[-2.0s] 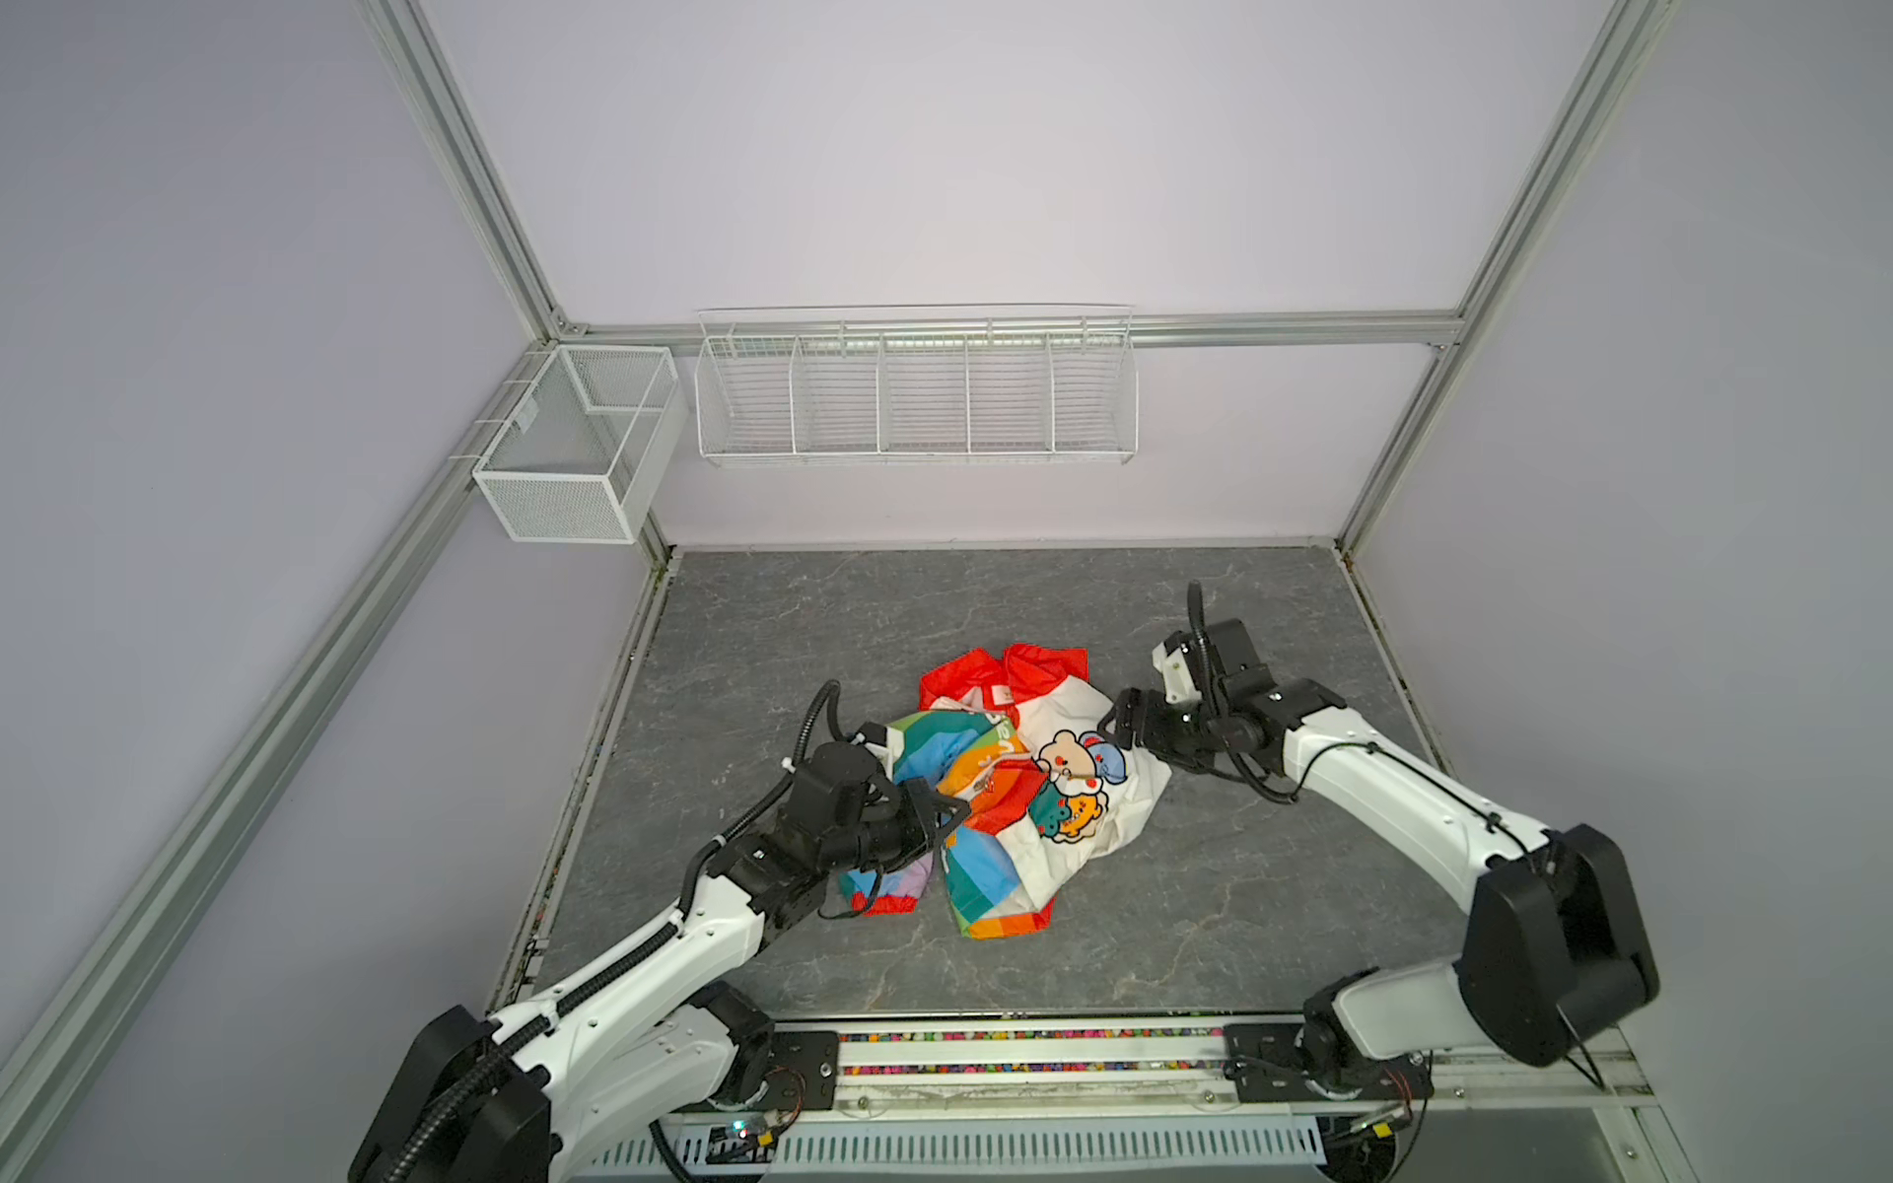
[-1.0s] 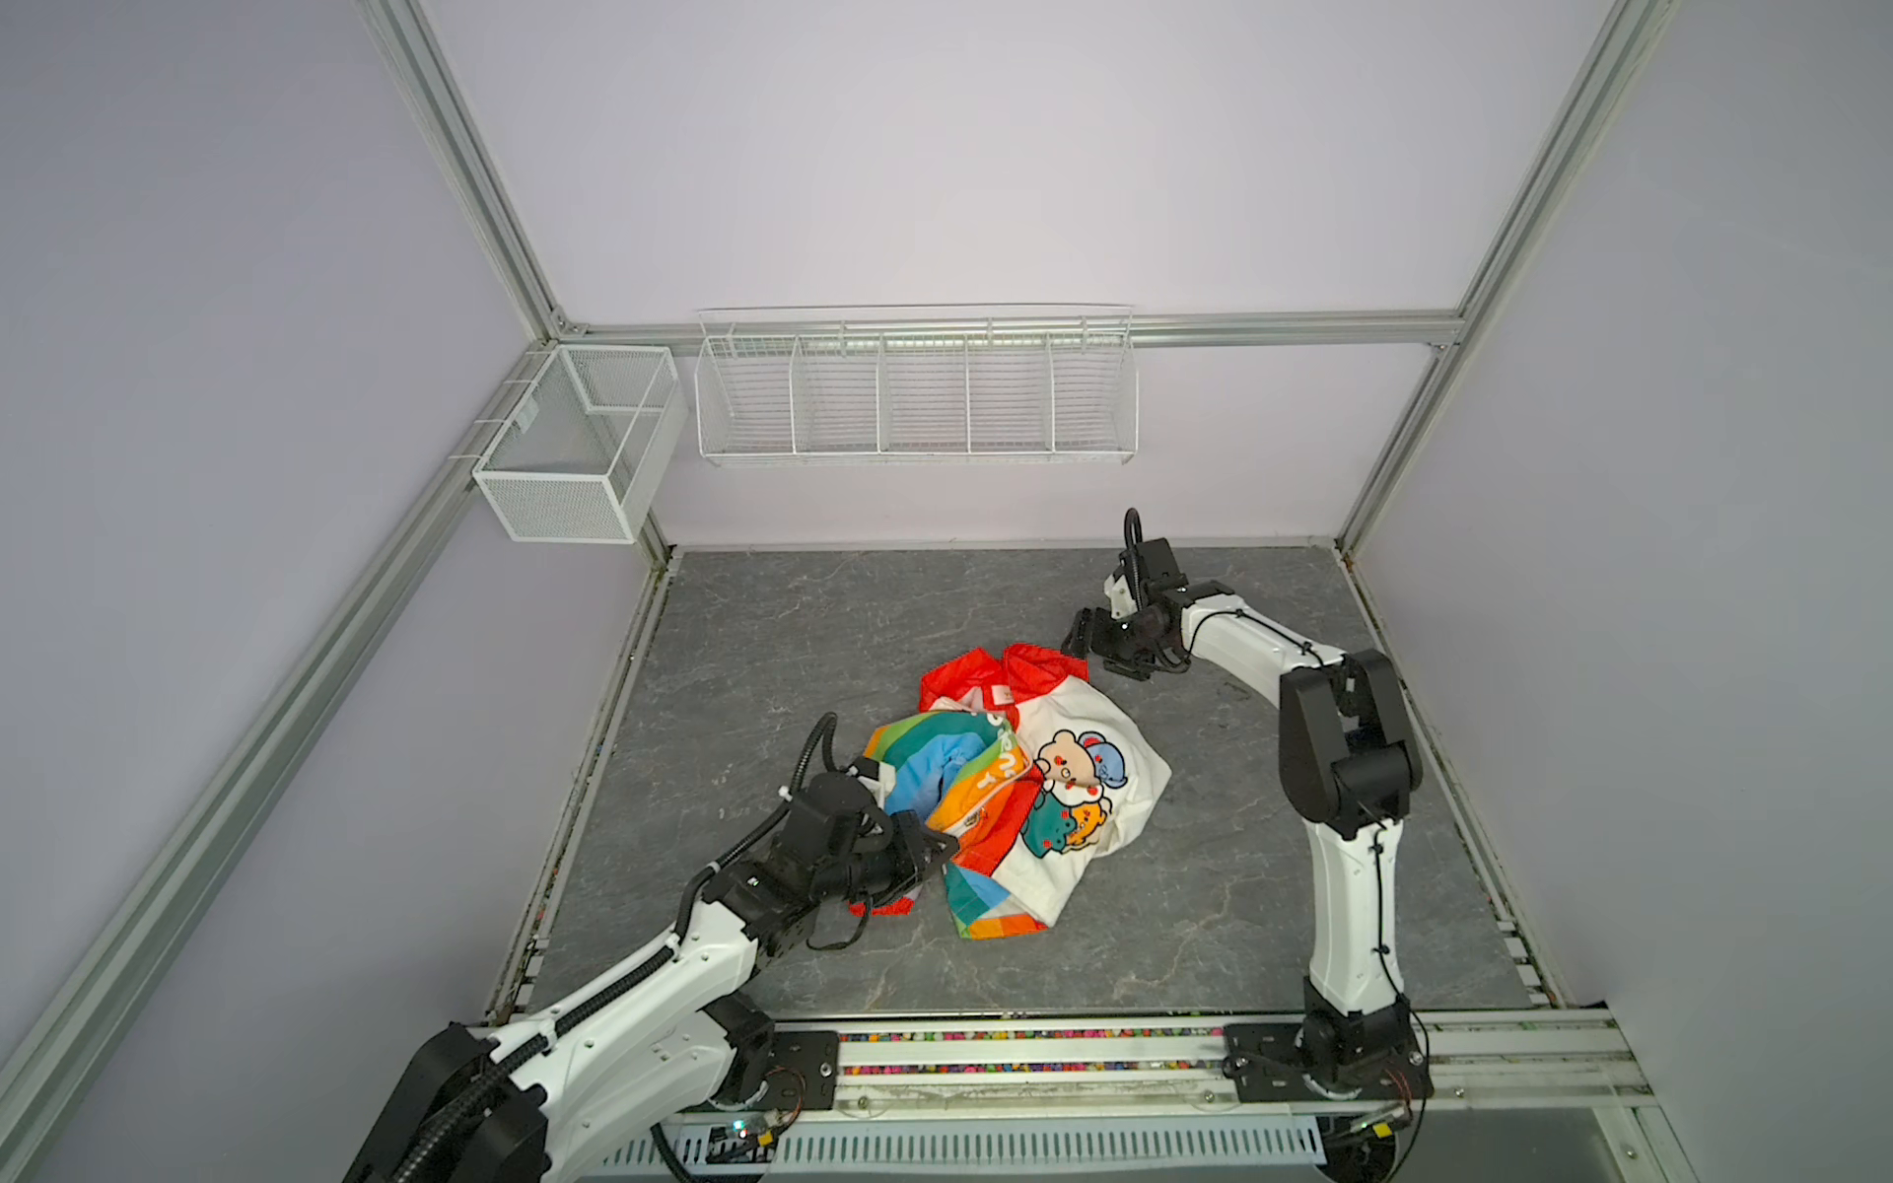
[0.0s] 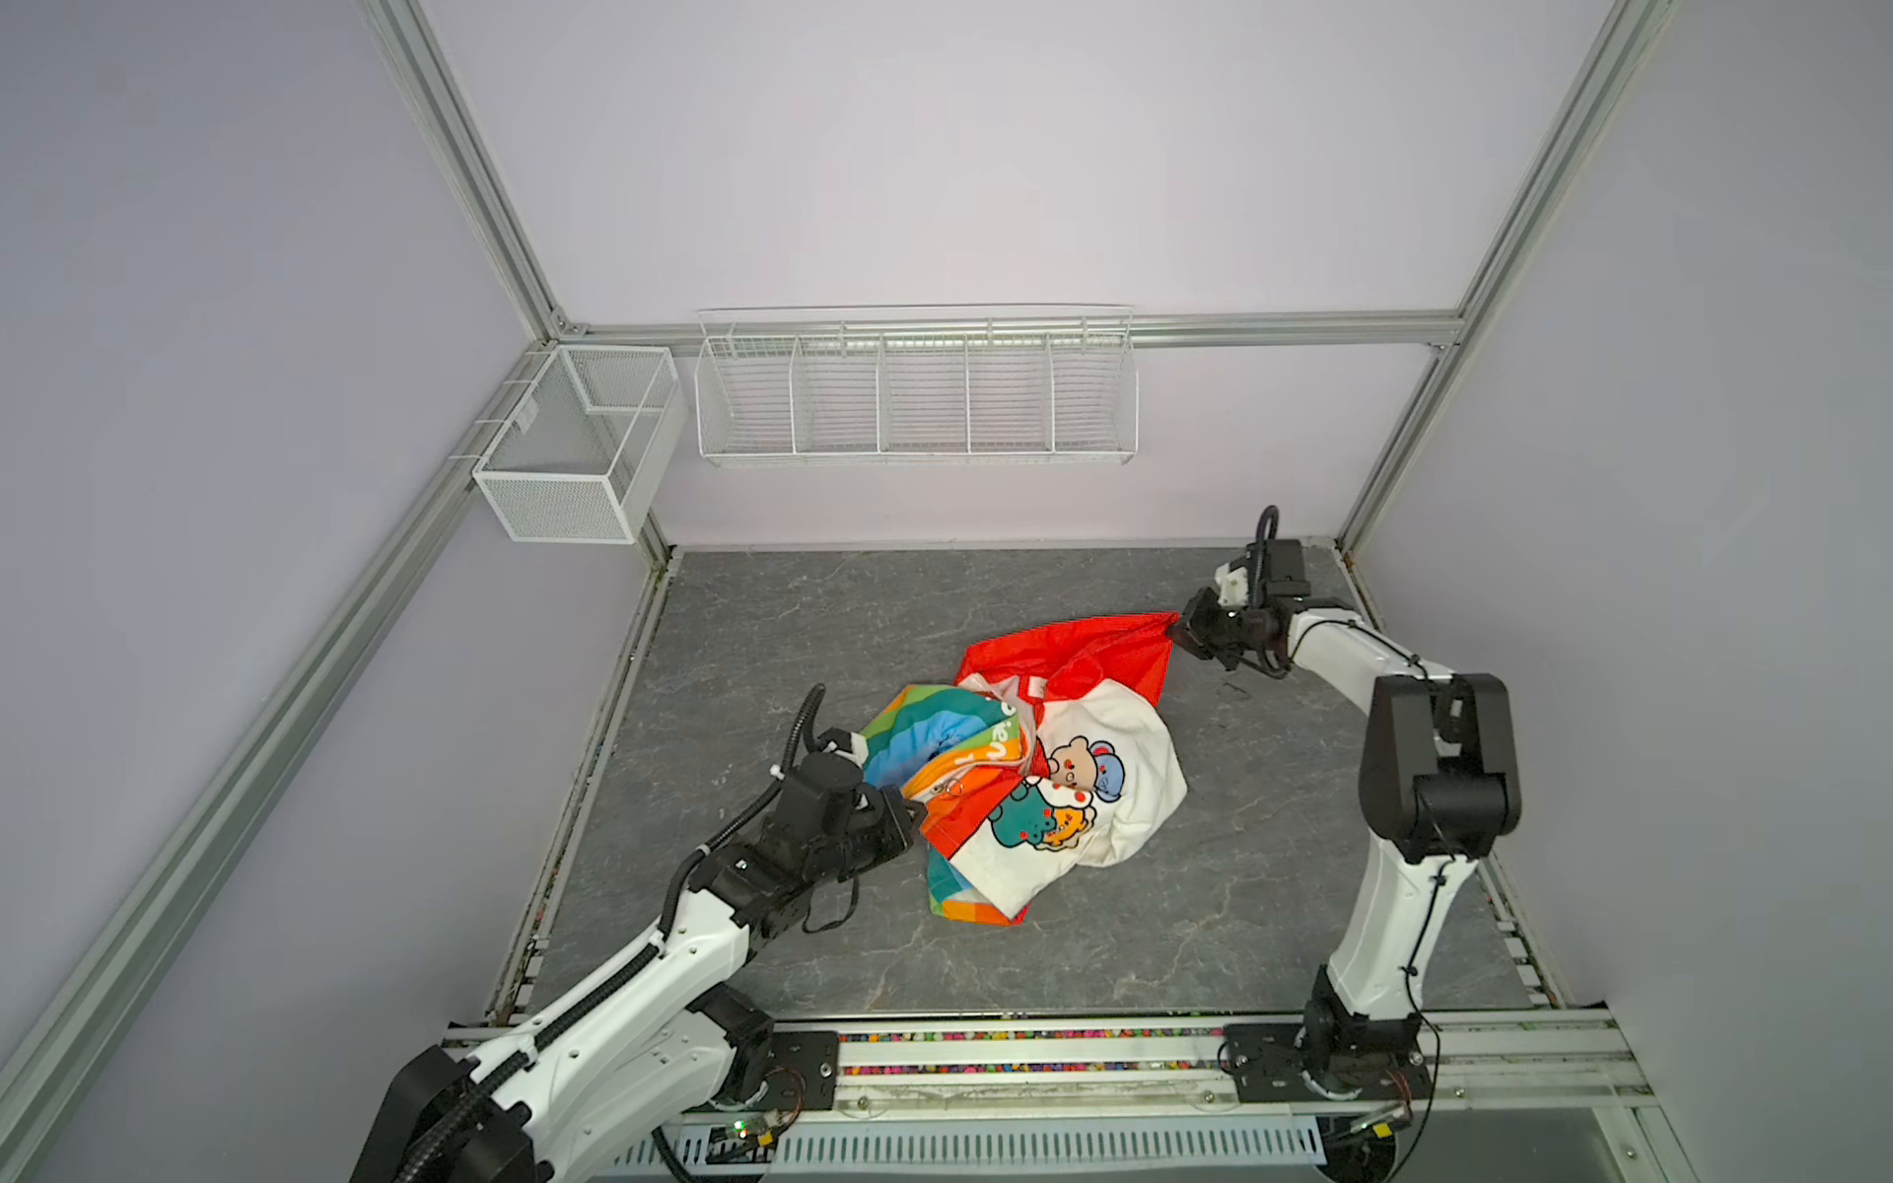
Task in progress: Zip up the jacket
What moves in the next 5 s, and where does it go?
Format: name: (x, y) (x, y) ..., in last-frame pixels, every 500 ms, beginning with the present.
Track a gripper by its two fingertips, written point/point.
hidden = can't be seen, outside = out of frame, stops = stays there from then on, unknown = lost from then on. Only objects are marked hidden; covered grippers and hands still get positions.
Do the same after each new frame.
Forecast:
rainbow jacket with red hood: (1032, 763) (1085, 733) stops
left gripper: (926, 804)/(920, 816) (932, 739)/(926, 754) (935, 757)/(929, 772) (936, 767)/(930, 779) (938, 769)/(932, 781) (940, 769)/(934, 781) (938, 767)/(935, 779) (944, 765)/(941, 775) stops
right gripper: (1174, 621)/(1180, 633) (1284, 657)/(1290, 668) (1301, 674)/(1313, 707) (1200, 633)/(1223, 663) (1096, 635)/(1114, 658) (1092, 641)/(1103, 654) (1109, 622)/(1118, 634) (1120, 631)/(1129, 643) (1126, 652)/(1135, 664) (1146, 634)/(1163, 660) (1145, 674)/(1157, 690)

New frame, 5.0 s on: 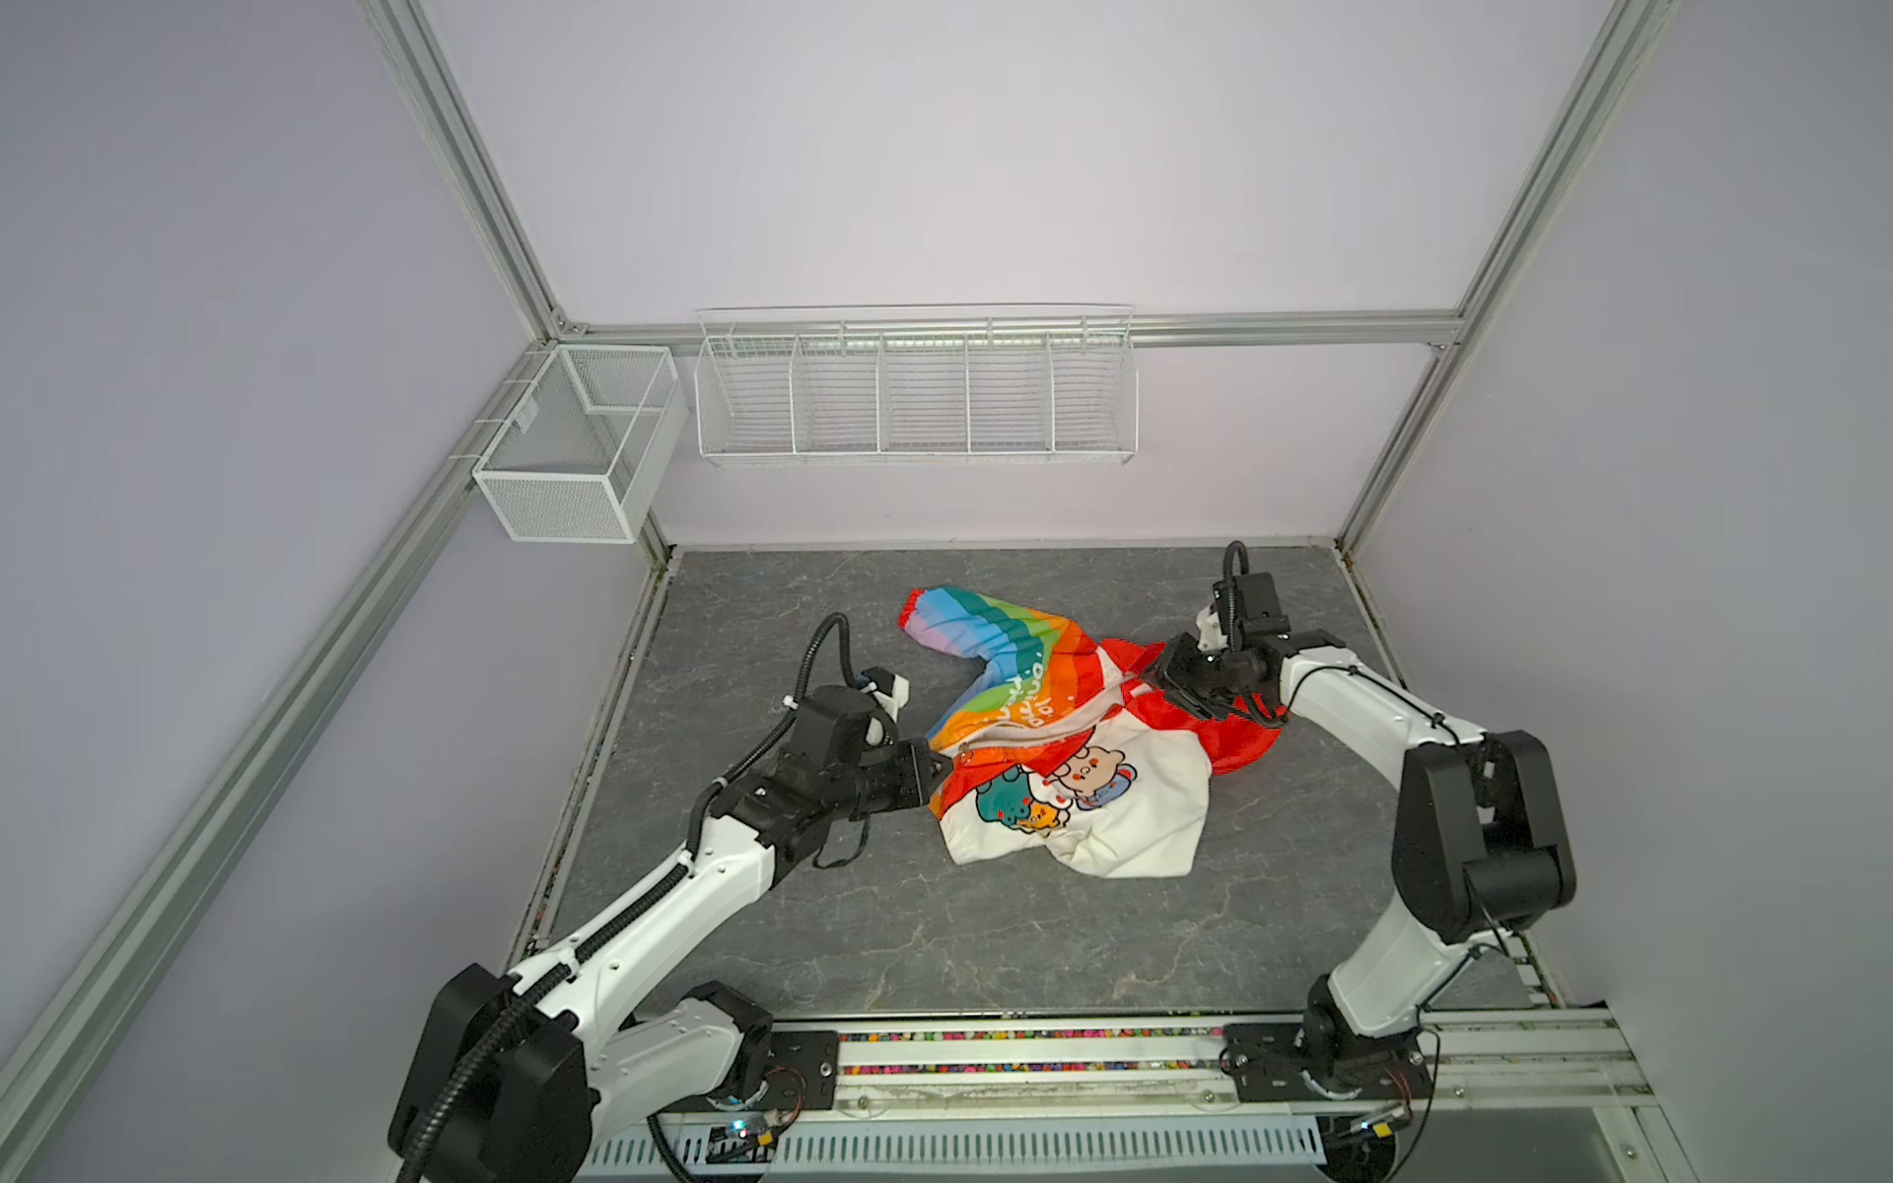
left gripper: (955, 760)/(952, 769) (955, 764)/(952, 773) (955, 767)/(952, 776) (957, 769)/(954, 778) (960, 769)/(957, 778) (965, 770)/(962, 779) (966, 779)/(963, 789) (966, 785)/(963, 798) (970, 772)/(967, 790) (973, 772)/(970, 787) (1000, 748)/(997, 757)
right gripper: (1145, 677)/(1156, 692) (1157, 674)/(1168, 688) (1169, 670)/(1179, 685) (1169, 667)/(1178, 682) (1156, 660)/(1167, 679) (1083, 675)/(1103, 704) (1002, 725)/(1025, 748) stops

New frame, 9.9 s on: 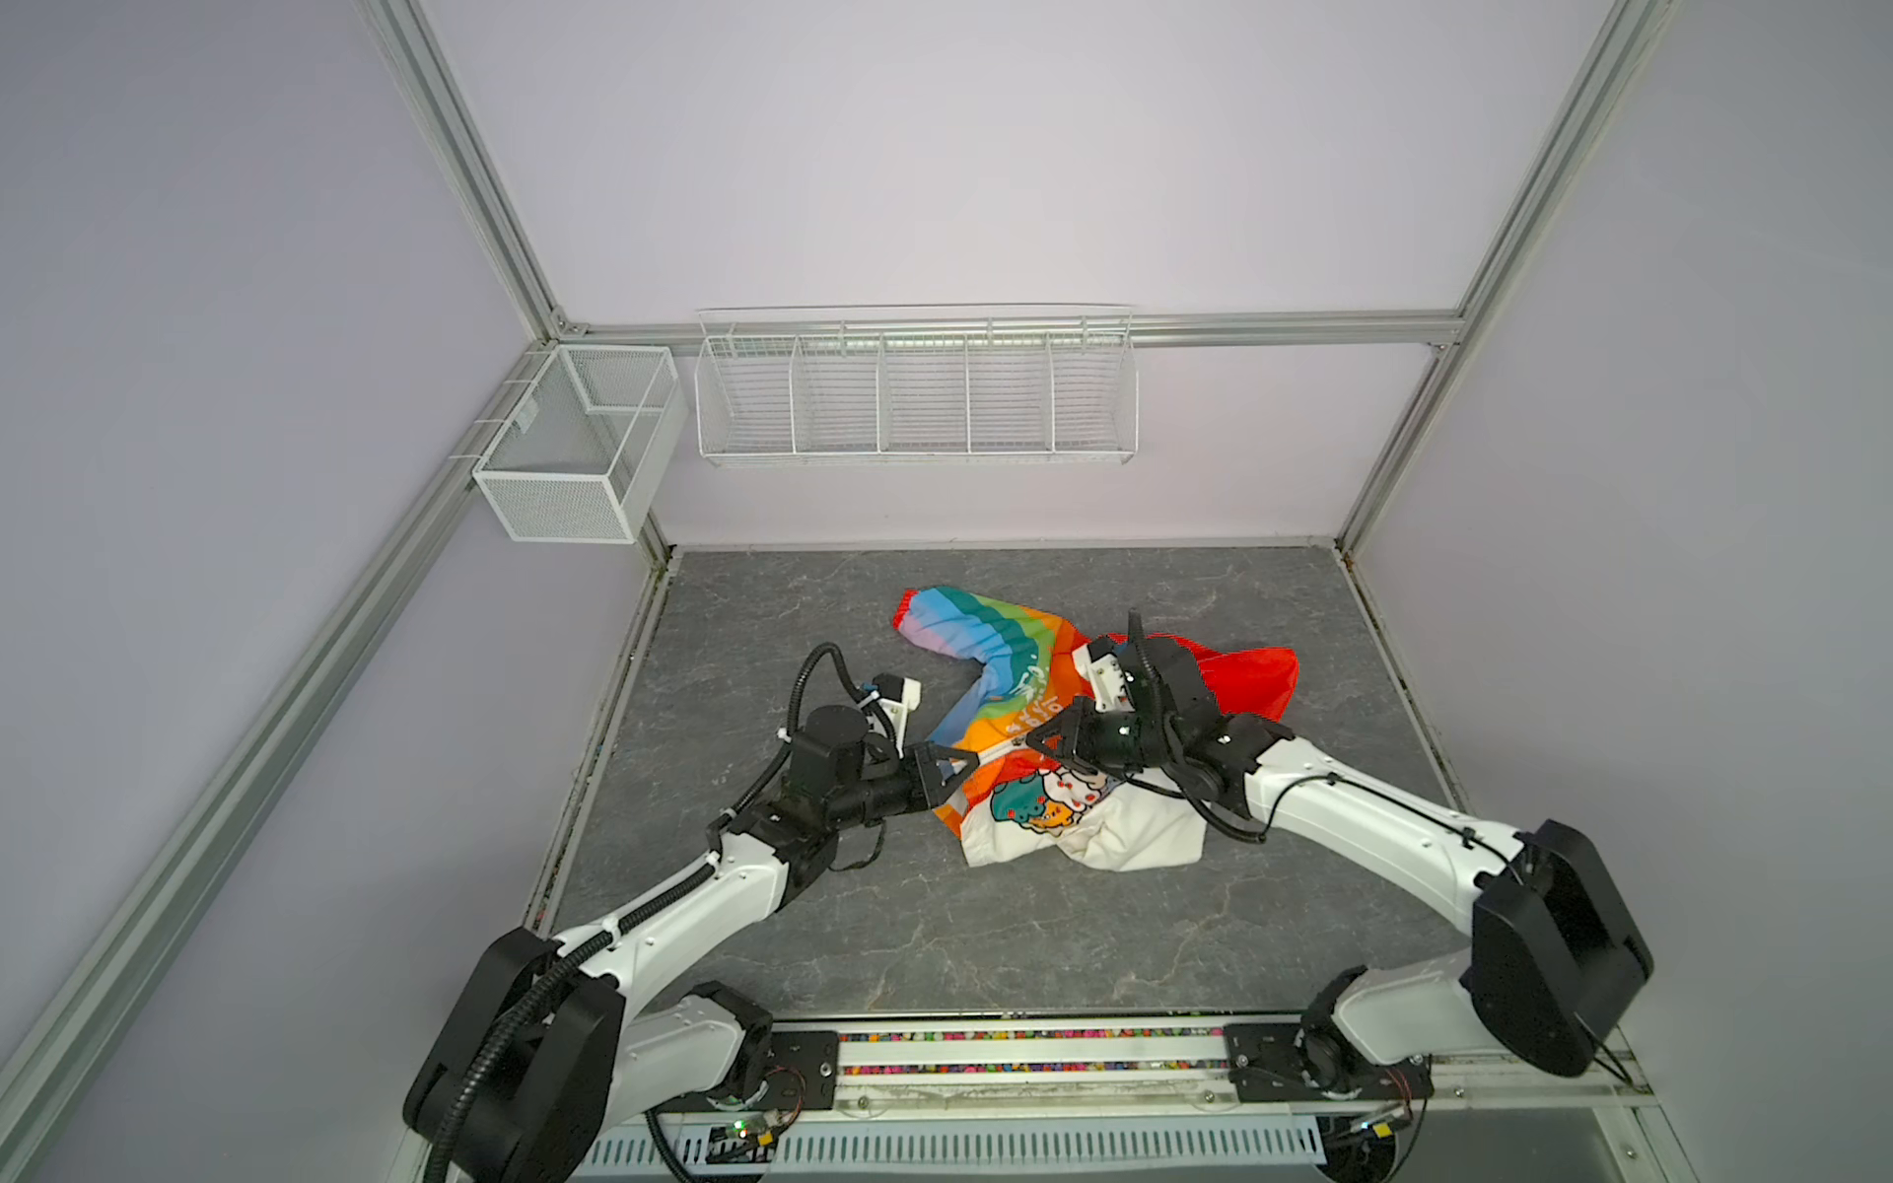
right gripper: (1023, 733)/(1026, 742) (1032, 733)/(1035, 742) (1038, 731)/(1041, 739) (1041, 726)/(1044, 735) (1044, 722)/(1047, 731) (1047, 719)/(1050, 728) (1057, 714)/(1060, 722) (1067, 706)/(1070, 715) (1077, 698)/(1080, 706) (1089, 691)/(1092, 700) (1101, 683)/(1104, 692)

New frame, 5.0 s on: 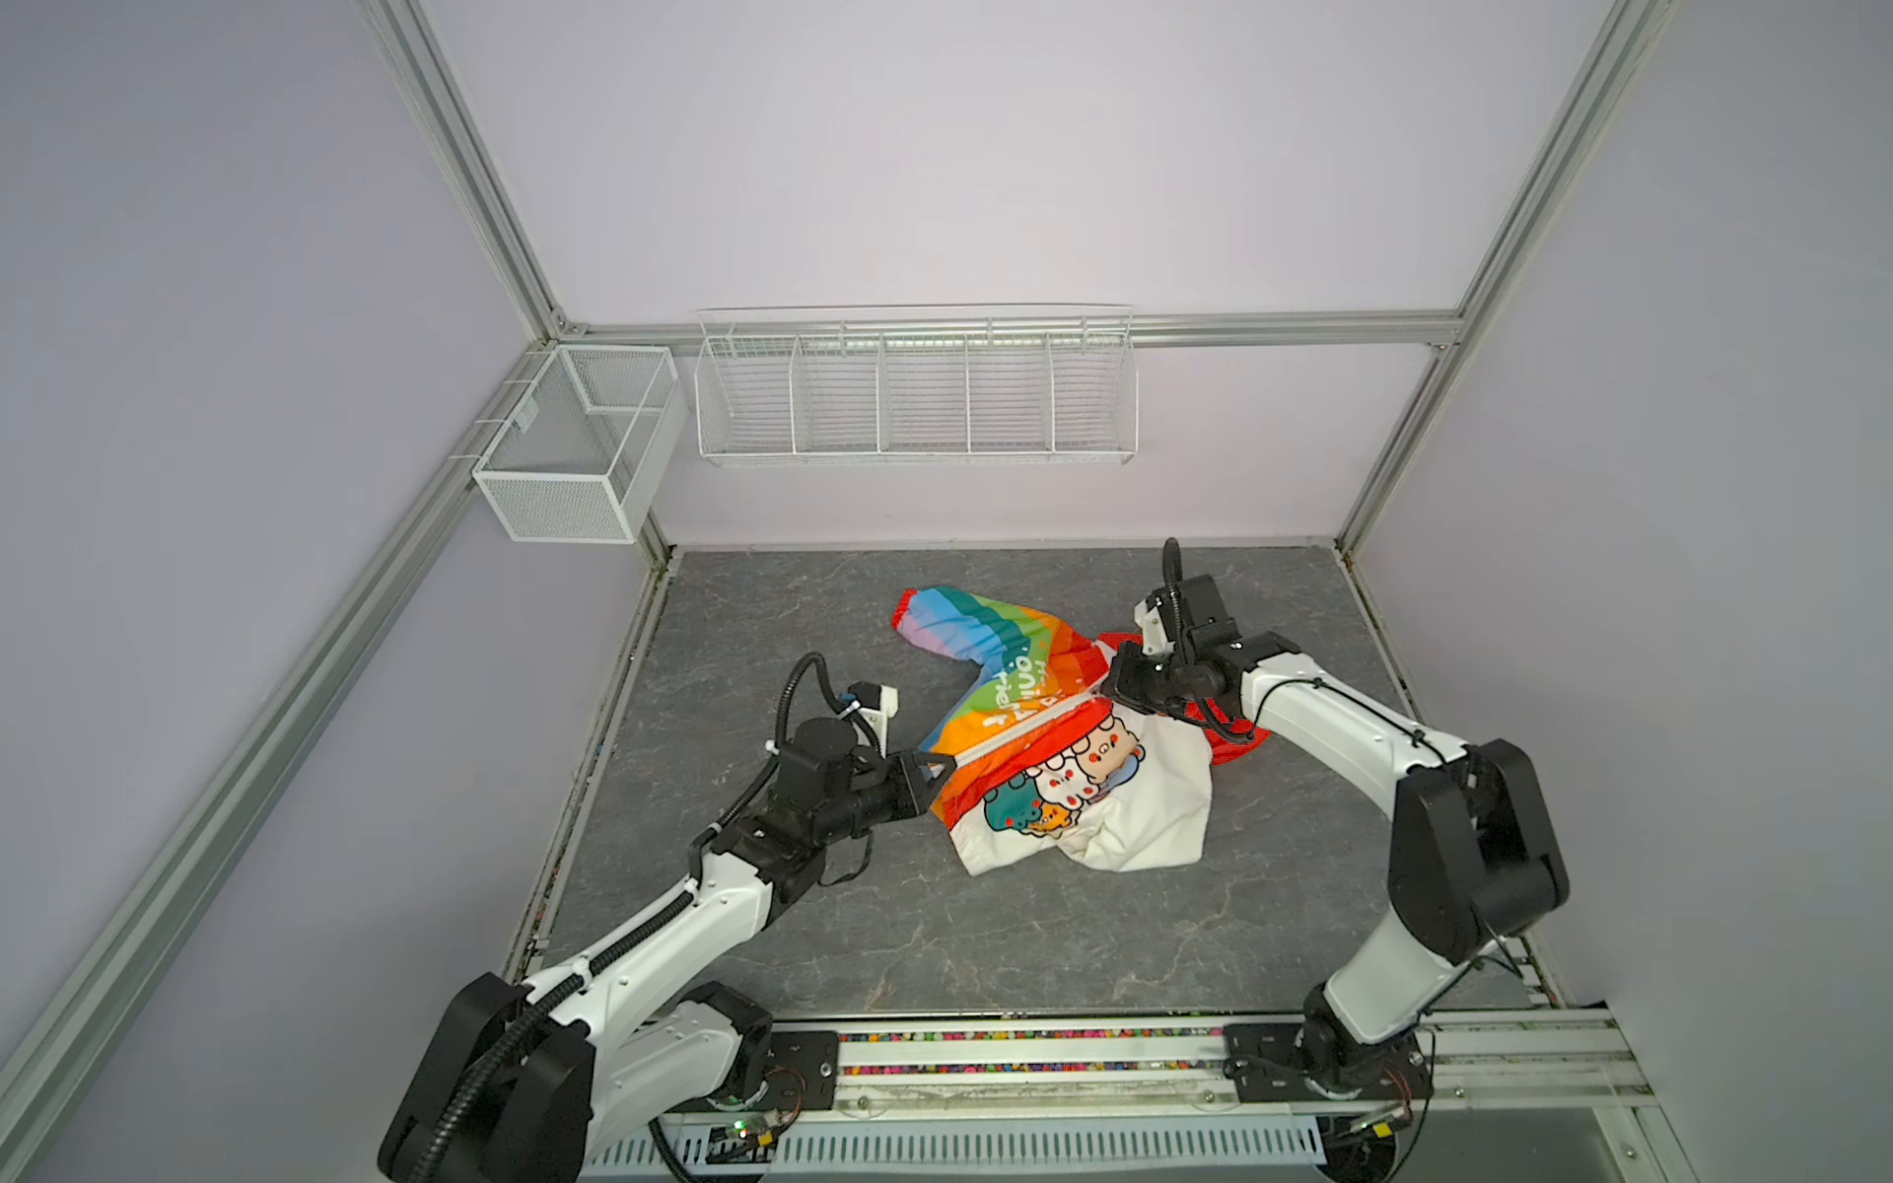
rainbow jacket with red hood: (1092, 728) (1092, 728) (1092, 728) (1092, 728) (1092, 728) (1092, 728) (1092, 728) (1074, 733) (1079, 767) (1084, 704) (1068, 564)
left gripper: (958, 757)/(955, 766) (956, 757)/(953, 766) (955, 757)/(952, 766) (954, 759)/(951, 768) (952, 761)/(949, 769) (950, 763)/(946, 772) (950, 763)/(946, 772) (929, 707)/(929, 719) (925, 749)/(922, 761) (946, 635)/(943, 647) (941, 561)/(938, 573)
right gripper: (1100, 683)/(1103, 692) (1109, 679)/(1112, 688) (1119, 675)/(1122, 684) (1129, 673)/(1132, 681) (1140, 671)/(1143, 680) (1145, 671)/(1148, 680) (1151, 668)/(1154, 677) (1162, 618)/(1165, 627) (1178, 695)/(1181, 704) (1177, 603)/(1183, 612) (1202, 526)/(1205, 537)

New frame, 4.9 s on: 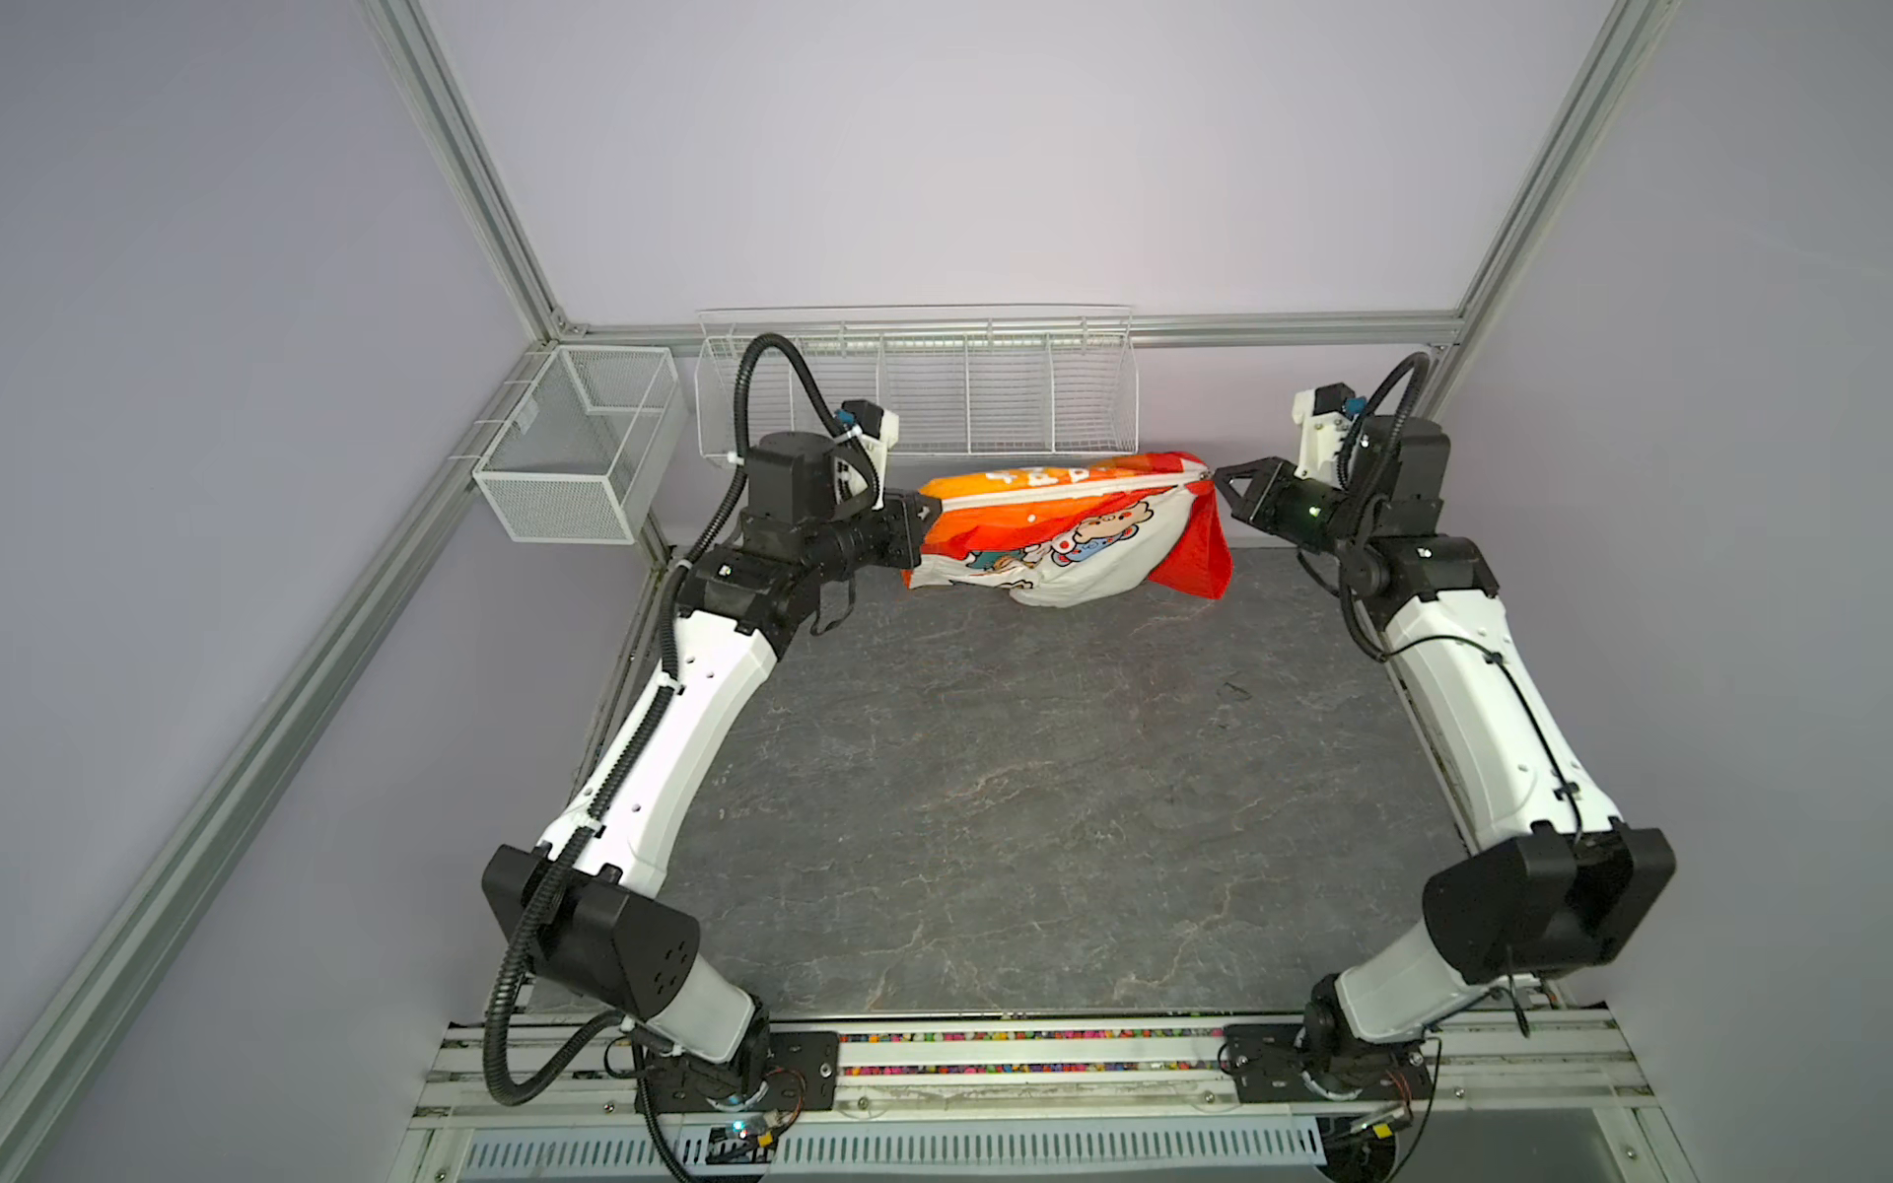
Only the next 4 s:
rainbow jacket with red hood: (1068, 529) (1071, 677) (1083, 710) stops
left gripper: (943, 500)/(941, 512) (935, 758)/(932, 769) (934, 801)/(931, 815) (922, 762)/(918, 801) (879, 688)/(876, 751) (815, 645)/(836, 710) (795, 694)/(816, 739) (776, 691)/(800, 735) (769, 677)/(796, 725)
right gripper: (1213, 470)/(1216, 482) (1171, 711)/(1174, 720) (1173, 784)/(1177, 796) (1196, 754)/(1204, 780) (1277, 662)/(1268, 703) (1289, 649)/(1270, 698) (1253, 699)/(1248, 742) (1238, 715)/(1238, 755) (1236, 713)/(1236, 751)

